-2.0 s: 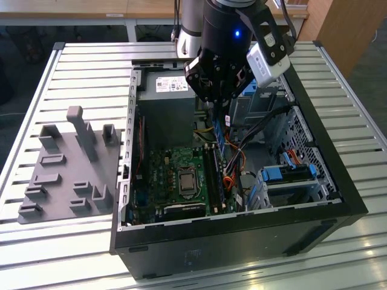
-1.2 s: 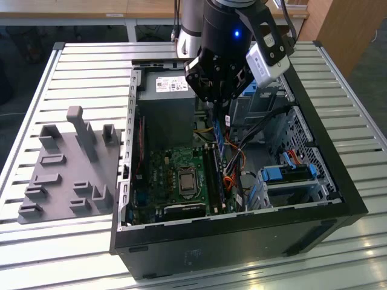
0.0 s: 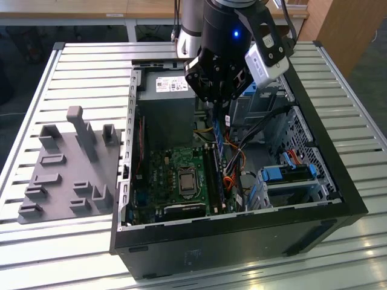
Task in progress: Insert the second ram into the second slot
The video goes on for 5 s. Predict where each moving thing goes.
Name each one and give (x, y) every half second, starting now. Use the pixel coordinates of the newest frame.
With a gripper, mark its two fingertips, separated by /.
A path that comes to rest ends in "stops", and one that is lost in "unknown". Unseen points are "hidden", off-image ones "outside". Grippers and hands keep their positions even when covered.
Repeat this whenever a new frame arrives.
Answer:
blue RAM stick: (217, 128) (217, 128) (217, 128) (217, 128) (217, 129) (217, 131) (216, 133) (216, 135) (216, 137) stops
black robot gripper: (216, 120)/(220, 120) (216, 120)/(220, 120) (216, 120)/(220, 120) (215, 120)/(220, 120) (215, 121)/(220, 120) (215, 123)/(220, 123) (215, 125)/(219, 125) (214, 127)/(219, 127) (214, 129)/(218, 129) stops

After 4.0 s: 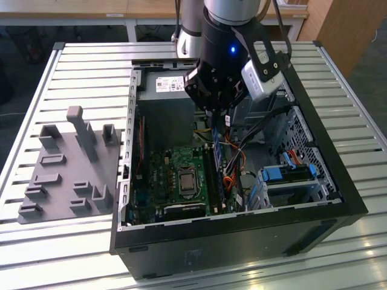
blue RAM stick: (216, 137) (216, 138) (216, 139) (215, 141) (215, 142) (215, 142) (215, 143) (215, 144) stops
black robot gripper: (214, 129)/(218, 129) (214, 131)/(218, 130) (214, 132)/(218, 131) (214, 133)/(218, 133) (213, 134)/(218, 134) (213, 135)/(218, 135) (213, 136)/(217, 135) (213, 137)/(217, 136) stops

